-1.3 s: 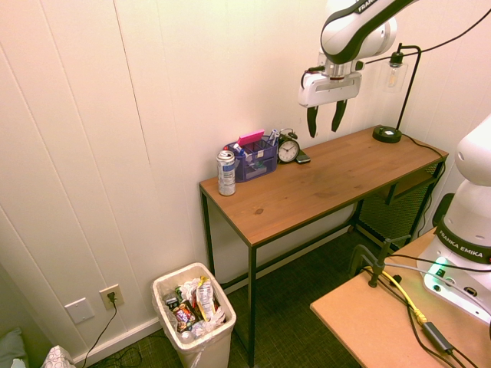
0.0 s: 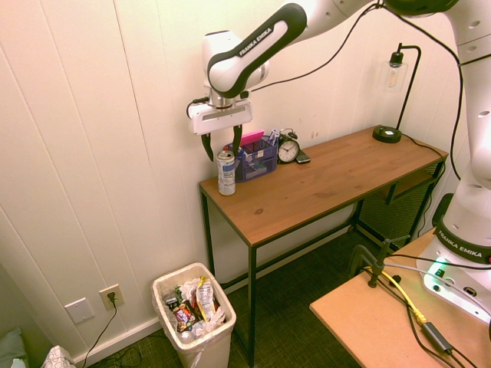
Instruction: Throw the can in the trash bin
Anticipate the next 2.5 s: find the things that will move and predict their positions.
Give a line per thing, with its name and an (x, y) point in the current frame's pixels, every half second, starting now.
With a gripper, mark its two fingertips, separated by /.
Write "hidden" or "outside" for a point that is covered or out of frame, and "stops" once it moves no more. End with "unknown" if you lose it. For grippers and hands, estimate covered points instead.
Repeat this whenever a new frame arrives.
silver and blue can: (226, 173) (225, 173) (226, 173) (221, 171) (199, 182) (182, 195)
robot gripper: (213, 161)/(236, 156) (212, 167)/(235, 159) (217, 167)/(235, 161) (213, 164)/(228, 158) (190, 176)/(205, 168) (171, 189)/(187, 180)

